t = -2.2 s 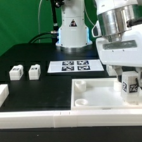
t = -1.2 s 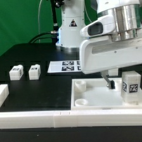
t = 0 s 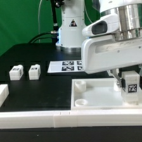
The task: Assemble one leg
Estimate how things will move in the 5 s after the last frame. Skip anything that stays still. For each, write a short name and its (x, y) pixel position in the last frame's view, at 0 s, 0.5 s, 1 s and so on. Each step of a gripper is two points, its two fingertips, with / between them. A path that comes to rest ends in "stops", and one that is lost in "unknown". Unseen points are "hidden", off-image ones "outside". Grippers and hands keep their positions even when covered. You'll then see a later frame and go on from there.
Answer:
white table leg: (130, 87) (129, 88) (127, 88) (129, 89) (130, 89) (130, 89) (130, 89) (131, 89) (132, 89) (132, 89) (128, 89)
gripper: (125, 87)/(137, 84) (123, 87)/(136, 85) (121, 86)/(133, 86) (123, 86)/(131, 87) (121, 85)/(134, 88) (118, 86)/outside (118, 87)/outside (122, 87)/outside (129, 86)/(140, 84) (128, 86)/(140, 84) (120, 86)/(134, 85)

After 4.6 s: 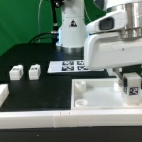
white table leg: (132, 89) (127, 89) (128, 89) (129, 89) (130, 89) (131, 89) (131, 89) (132, 89) (131, 89) (129, 89) (128, 89)
gripper: (126, 86)/(139, 84) (120, 86)/(133, 85) (122, 84)/(131, 85) (123, 83)/(132, 85) (117, 84)/(141, 85) (121, 85)/outside (122, 85)/outside (127, 85)/(140, 84) (125, 85)/(139, 84) (120, 84)/(132, 85) (121, 84)/(130, 85)

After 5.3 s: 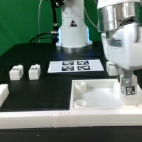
white table leg: (129, 90) (129, 90) (129, 90) (129, 90) (129, 90) (130, 90) (130, 90) (128, 90) (128, 89) (128, 87) (123, 88)
white square tabletop: (106, 97) (105, 97) (105, 97) (105, 97) (106, 97) (106, 97) (107, 97) (106, 97) (105, 95) (104, 92) (100, 93)
gripper: (123, 82)/(126, 85) (126, 82)/(124, 86) (120, 82)/(129, 88) (121, 82)/outside (117, 84)/outside (120, 84)/outside (124, 84)/(137, 84) (125, 83)/(137, 84) (132, 81)/(139, 84) (136, 80)/(137, 84) (133, 81)/(130, 85)

